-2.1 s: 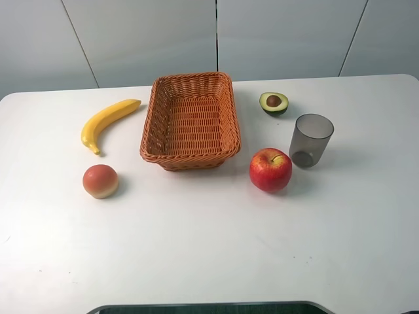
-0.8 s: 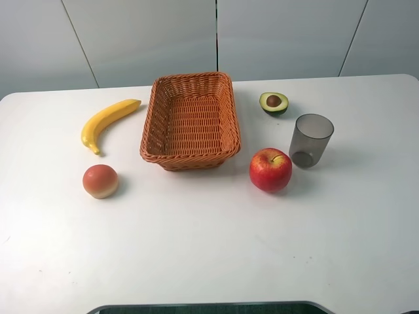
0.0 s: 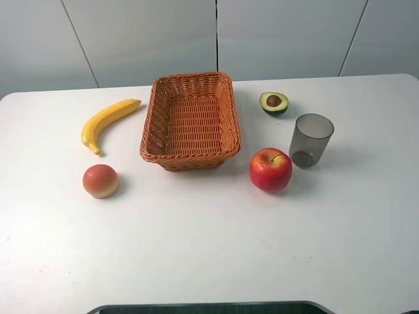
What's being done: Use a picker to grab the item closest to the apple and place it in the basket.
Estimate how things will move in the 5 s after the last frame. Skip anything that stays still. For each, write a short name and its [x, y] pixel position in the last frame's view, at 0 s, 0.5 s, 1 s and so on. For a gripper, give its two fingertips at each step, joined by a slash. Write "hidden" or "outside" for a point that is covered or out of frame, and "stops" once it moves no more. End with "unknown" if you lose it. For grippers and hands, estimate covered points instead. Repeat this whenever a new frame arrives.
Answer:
translucent gray cup: [311, 140] [311, 140] [311, 140] [311, 140] [313, 138] [315, 136] [314, 135] [312, 135] [309, 135] [303, 113] [291, 86]
black robot gripper: outside [338, 118]/[395, 109] [296, 107]/[347, 105] [274, 115]/[323, 121] [271, 125]/[317, 132] [269, 131]/[312, 138] [272, 134]/[306, 140] [278, 135]/[299, 138] [285, 135]/[293, 137] [281, 116]/[285, 117] [268, 93]/[272, 93]

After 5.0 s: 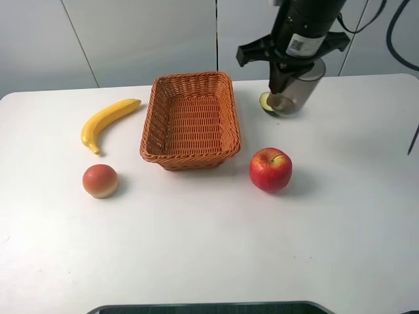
translucent gray cup: [297, 86] [229, 82] [197, 91] [186, 110] [175, 124] [165, 124] [167, 125] stops
black robot gripper: [273, 93]/[278, 94] [207, 90]/[211, 91] [179, 98]/[183, 98] [172, 111]/[176, 111] [164, 118]/[176, 115] [158, 103]/[198, 89] [218, 97]/[263, 86] [278, 90]/[328, 83] [324, 85]/[378, 81] outside outside

